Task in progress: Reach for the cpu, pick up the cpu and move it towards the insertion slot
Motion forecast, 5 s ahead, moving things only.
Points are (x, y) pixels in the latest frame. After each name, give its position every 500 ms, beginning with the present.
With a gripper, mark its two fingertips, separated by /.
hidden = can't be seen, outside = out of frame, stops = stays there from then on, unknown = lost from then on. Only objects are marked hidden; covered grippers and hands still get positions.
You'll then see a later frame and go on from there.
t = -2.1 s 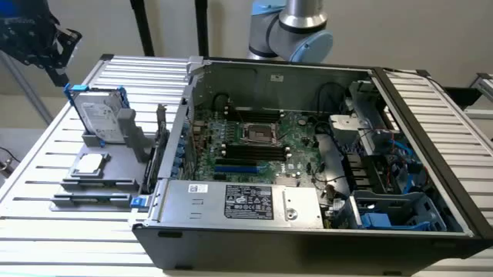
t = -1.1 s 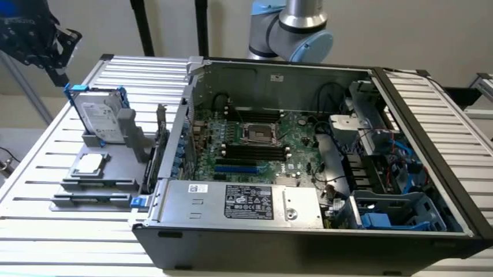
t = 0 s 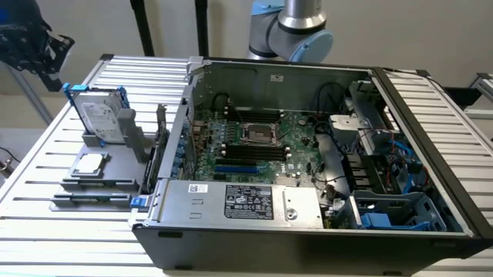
gripper: (56, 88)/(56, 88) (53, 93)/(53, 93) (51, 98)/(51, 98) (49, 101)/(49, 101) (46, 102)/(46, 102) (53, 102)/(39, 102) (60, 102)/(32, 102) (66, 104)/(28, 104) (69, 107)/(29, 107) (72, 111)/(32, 111) (74, 115)/(35, 115)

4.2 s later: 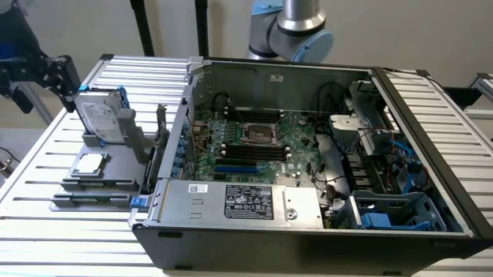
gripper: (70, 109)/(30, 109) (72, 112)/(33, 113) (74, 116)/(36, 117) (78, 120)/(40, 121) (82, 125)/(45, 125) (85, 129)/(48, 130) (87, 133)/(51, 134) (90, 136)/(53, 137) (92, 140)/(57, 140) (94, 143)/(59, 143) (95, 146)/(61, 146)

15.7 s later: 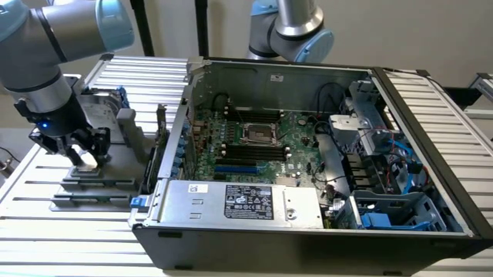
square silver CPU: (88, 161) (84, 153) (80, 146) (76, 138) (72, 131) (74, 124) (78, 116) (87, 109) (99, 106) (112, 102) (122, 97)
gripper: (99, 161)/(77, 161) (95, 155)/(73, 155) (92, 148)/(69, 148) (89, 141)/(65, 141) (86, 134)/(61, 133) (87, 125)/(61, 125) (93, 117)/(67, 117) (103, 110)/(76, 110) (115, 107)/(89, 106) (128, 103)/(101, 103) (139, 97)/(112, 96)

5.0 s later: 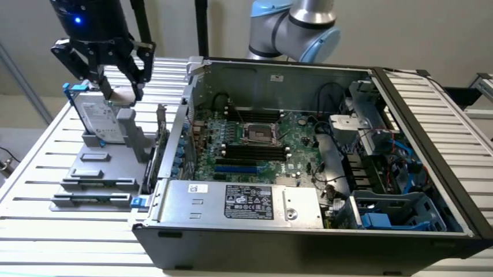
square silver CPU: (122, 97) (136, 95) (150, 93) (164, 92) (178, 91) (191, 91) (204, 91) (217, 91) (229, 90) (238, 88) (245, 85)
gripper: (139, 97)/(112, 96) (152, 94)/(125, 94) (166, 94)/(139, 93) (179, 94)/(153, 93) (192, 93)/(166, 93) (206, 93)/(179, 92) (219, 93)/(193, 93) (232, 94)/(206, 93) (244, 93)/(219, 92) (251, 89)/(227, 89) (258, 86)/(234, 85)

